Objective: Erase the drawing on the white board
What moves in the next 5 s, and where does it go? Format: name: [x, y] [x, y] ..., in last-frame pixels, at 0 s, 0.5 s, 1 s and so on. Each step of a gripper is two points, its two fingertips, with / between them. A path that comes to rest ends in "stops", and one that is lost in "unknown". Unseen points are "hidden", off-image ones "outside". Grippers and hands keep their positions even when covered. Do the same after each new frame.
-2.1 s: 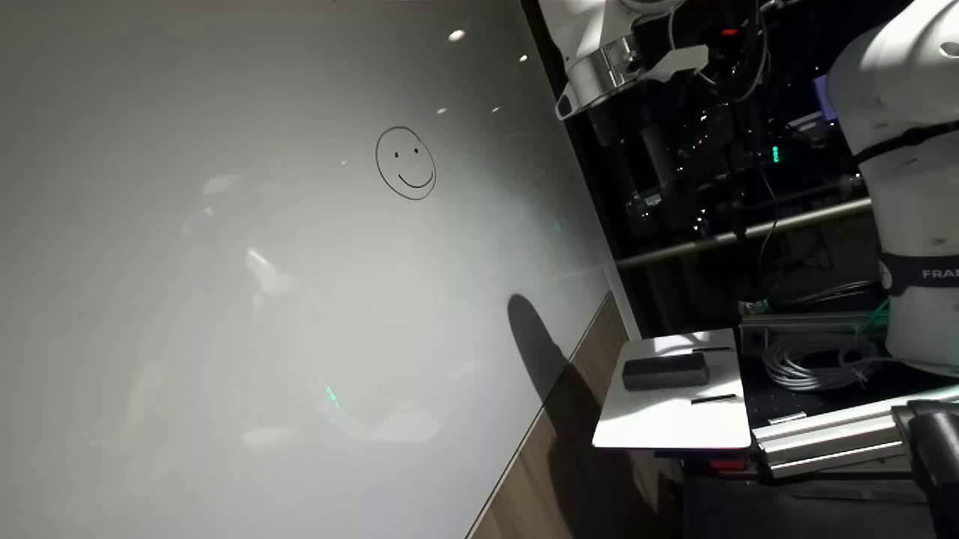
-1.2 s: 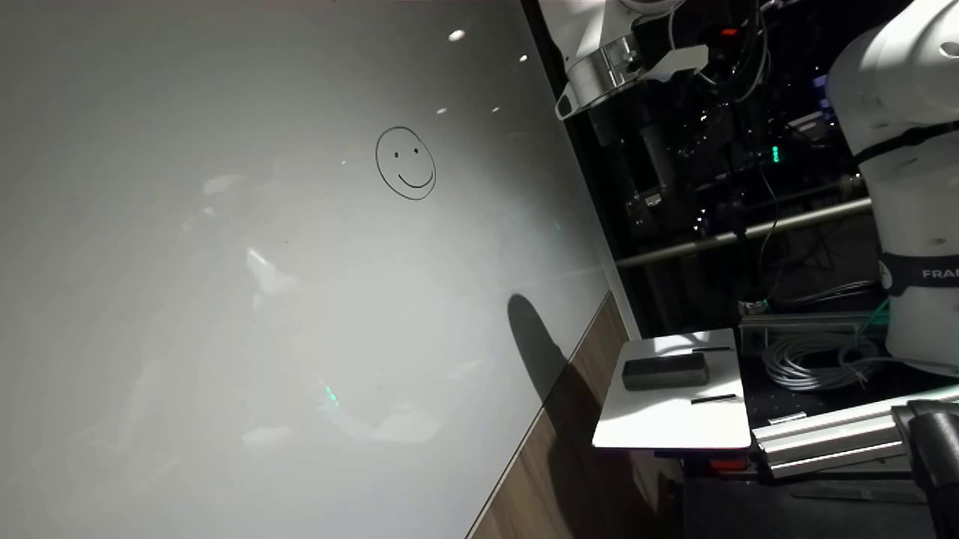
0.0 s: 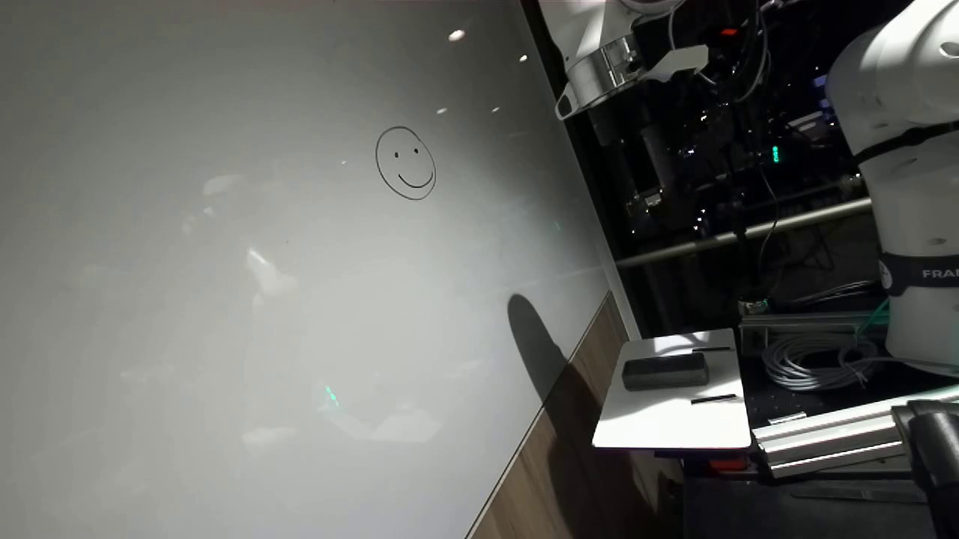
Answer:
gripper: [655, 204]/[660, 218] [655, 204]/[660, 218] [655, 204]/[660, 218] [655, 204]/[660, 218] [655, 204]/[660, 218] [639, 209]/[640, 225] [605, 241]/[598, 265] [620, 282]/[615, 312] [646, 314]/[644, 346] [650, 334]/[649, 364] [654, 349]/[655, 380]

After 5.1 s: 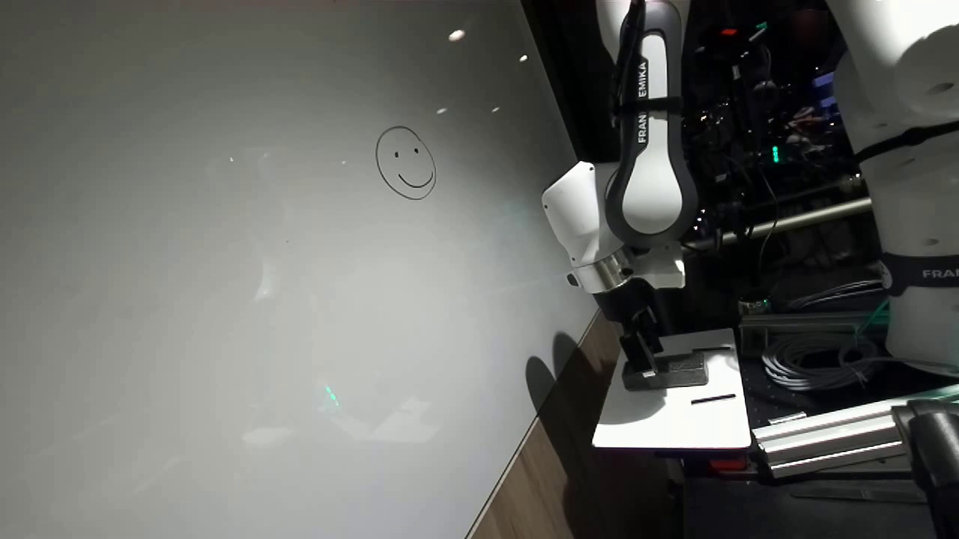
black whiteboard eraser: [665, 371] [665, 371] [660, 371] [654, 371] [634, 360] [573, 315] [515, 265] [480, 219] [469, 204] [460, 191] [452, 176]
gripper: [653, 350]/[655, 381] [651, 348]/[652, 378] [656, 354]/[657, 380] [656, 363]/[659, 382] [628, 354]/[631, 372] [566, 303]/[565, 319] [511, 254]/[506, 267] [480, 206]/[470, 217] [475, 197]/[464, 208] [462, 180]/[451, 190] [458, 177]/[445, 187]

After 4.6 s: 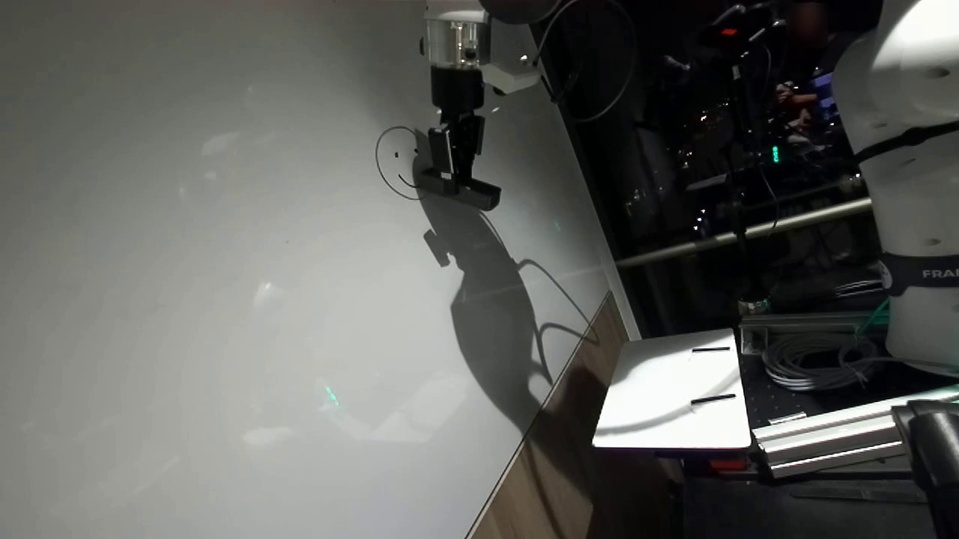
black whiteboard eraser: [458, 189] [450, 172] [442, 155] [436, 138] [437, 127] [458, 164] [479, 210] [474, 211] [460, 197] [444, 180] [428, 162]
gripper: [462, 180]/[450, 190] [456, 174]/[443, 184] [445, 146]/[431, 154] [441, 131]/[427, 139] [442, 115]/[427, 122] [460, 151]/[447, 160] [483, 203]/[472, 215] [484, 211]/[474, 223] [464, 196]/[452, 208] [443, 146]/[429, 155] [421, 110]/[405, 117]

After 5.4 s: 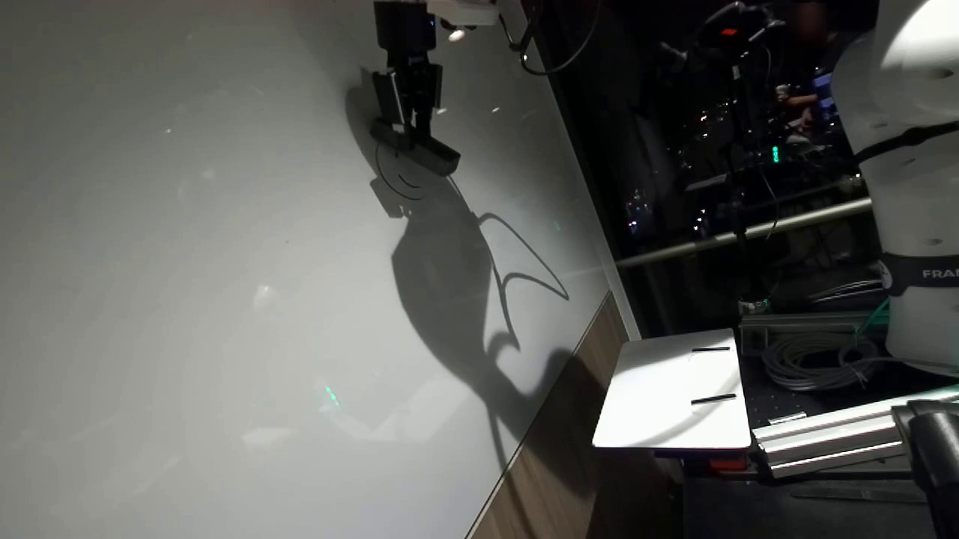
black whiteboard eraser: [415, 147] [439, 179] [463, 210] [463, 210] [442, 182] [424, 148] [407, 138] [413, 161] [422, 182] [423, 176] [414, 163]
gripper: [422, 137]/[407, 145] [451, 192]/[439, 204] [476, 215]/[465, 228] [468, 199]/[456, 211] [446, 173]/[433, 184] [429, 134]/[414, 143] [416, 126]/[400, 135] [413, 158]/[399, 170] [427, 169]/[413, 182] [433, 168]/[419, 181] [417, 139]/[401, 150]

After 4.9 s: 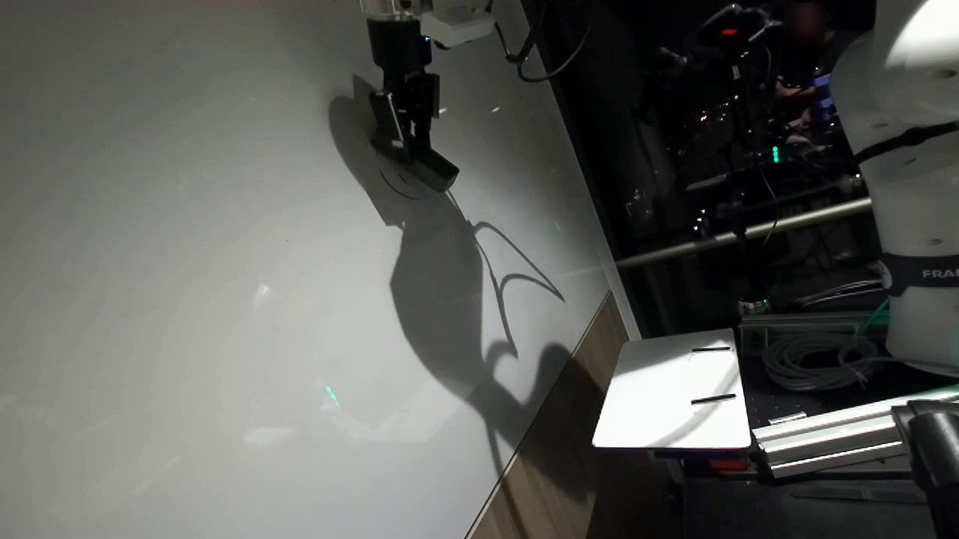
black whiteboard eraser: [415, 160] [412, 172] [408, 184] [426, 207] [438, 216] [440, 211] [417, 177] [392, 141] [389, 130] [449, 170] [527, 217]
gripper: [423, 148]/[408, 160] [410, 128]/[394, 139] [412, 163]/[397, 176] [434, 200]/[422, 216] [450, 203]/[439, 220] [451, 201]/[439, 217] [430, 179]/[417, 195] [398, 128]/[382, 141] [394, 111]/[379, 124] [456, 158]/[443, 172] [529, 198]/[522, 213]

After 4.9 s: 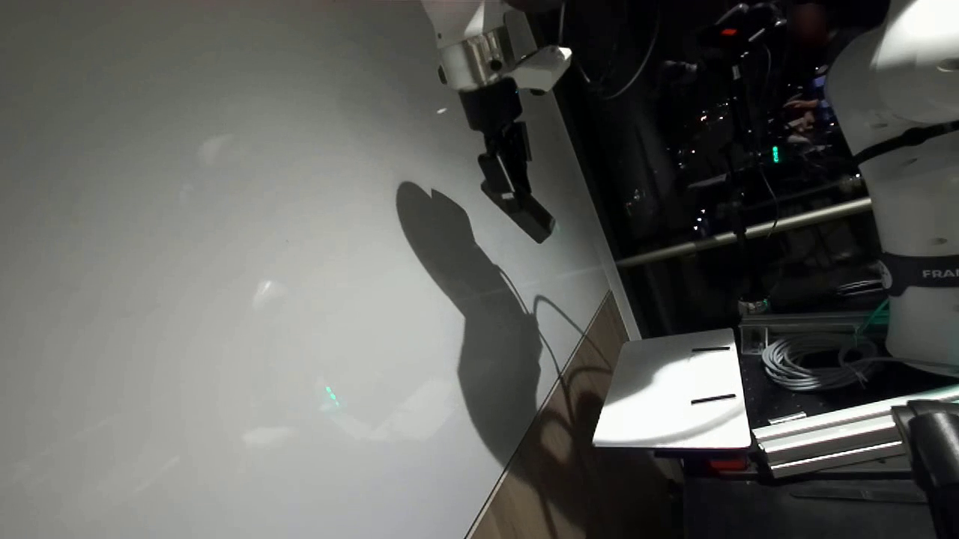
black whiteboard eraser: [518, 208] [577, 267] [622, 315] [633, 339] [641, 354] [637, 356] [629, 355] [635, 352] [640, 359] [641, 367] [640, 368]
gripper: [520, 191]/[513, 206] [578, 253]/[576, 271] [619, 296]/[620, 315] [628, 320]/[630, 340] [637, 335]/[638, 355] [634, 340]/[634, 360] [626, 338]/[626, 358] [631, 337]/[630, 357] [636, 336]/[636, 356] [646, 337]/[647, 368] [651, 341]/[654, 377]

